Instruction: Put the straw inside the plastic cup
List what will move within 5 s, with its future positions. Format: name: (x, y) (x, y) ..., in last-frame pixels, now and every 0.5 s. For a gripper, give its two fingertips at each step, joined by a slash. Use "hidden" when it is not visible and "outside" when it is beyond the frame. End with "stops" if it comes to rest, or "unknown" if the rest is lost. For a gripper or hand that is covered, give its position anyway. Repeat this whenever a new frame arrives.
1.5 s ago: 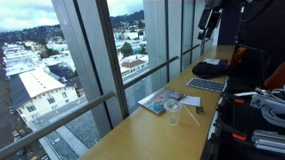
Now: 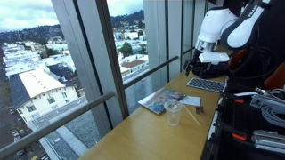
gripper: (200, 75)/(187, 76) (195, 88)/(182, 90) (196, 94)/(182, 97) (197, 97)/(183, 100) (197, 98)/(183, 101) (195, 104)/(183, 106) (192, 106)/(180, 109) (190, 110)/(179, 113) (185, 111)/(181, 113) (183, 112)/(182, 112) (188, 111)/(187, 112)

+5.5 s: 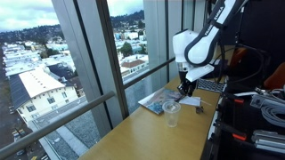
white straw: (196, 99) (196, 82) (191, 86) (185, 88) (180, 91) (177, 93) (175, 96) (174, 98) (173, 100) stops
gripper: (190, 96)/(189, 97) (191, 82)/(190, 82) (184, 89)/(183, 90) (180, 93)/(178, 93) (177, 97)/(176, 97) (177, 100)/(175, 100) (176, 101)/(174, 101) (174, 103)/(172, 103) (174, 104)/(172, 103) stops

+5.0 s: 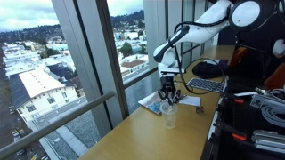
white straw: (173, 101) (178, 105) (181, 108) stops
gripper: (174, 105)/(172, 105) (176, 101)/(166, 101) (179, 94)/(164, 93) (192, 86)/(180, 88) (211, 86)/(207, 95) (226, 103)/(222, 116) (221, 107)/(216, 118) (216, 101)/(215, 112) (201, 94)/(205, 105) (190, 93)/(200, 104) (186, 96)/(199, 106)

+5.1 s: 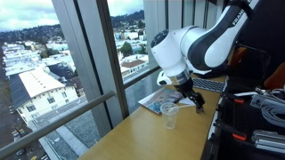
gripper: (186, 97)/(199, 106) (185, 97)/(198, 106) (180, 95)/(193, 105) (174, 92)/(185, 102) (184, 100)/(197, 111) (192, 93)/(203, 104) (189, 89)/(199, 99) (186, 93)/(196, 104) (184, 95)/(194, 107) (181, 95)/(191, 108) (181, 93)/(191, 106)

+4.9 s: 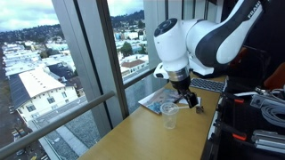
gripper: (180, 93)/(191, 106) (182, 95)/(193, 108) (182, 95)/(192, 108) (179, 93)/(188, 105) (177, 92)/(187, 104) (179, 97)/(189, 110) (182, 96)/(192, 109) (183, 95)/(192, 108) (179, 92)/(188, 105) (177, 85)/(184, 97) (179, 93)/(189, 107)

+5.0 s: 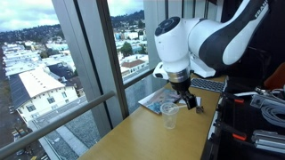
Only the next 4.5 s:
white straw: (180, 107) (180, 107) (180, 107) (180, 107) (180, 107) (180, 107) (175, 104) (171, 107) stops
gripper: (179, 93)/(189, 107) (181, 96)/(198, 107) (184, 95)/(203, 99) (181, 95)/(200, 99) (179, 101)/(197, 106) (179, 101)/(195, 107) (172, 97)/(188, 104) (162, 86)/(175, 92) (168, 89)/(180, 96) (178, 96)/(185, 108)

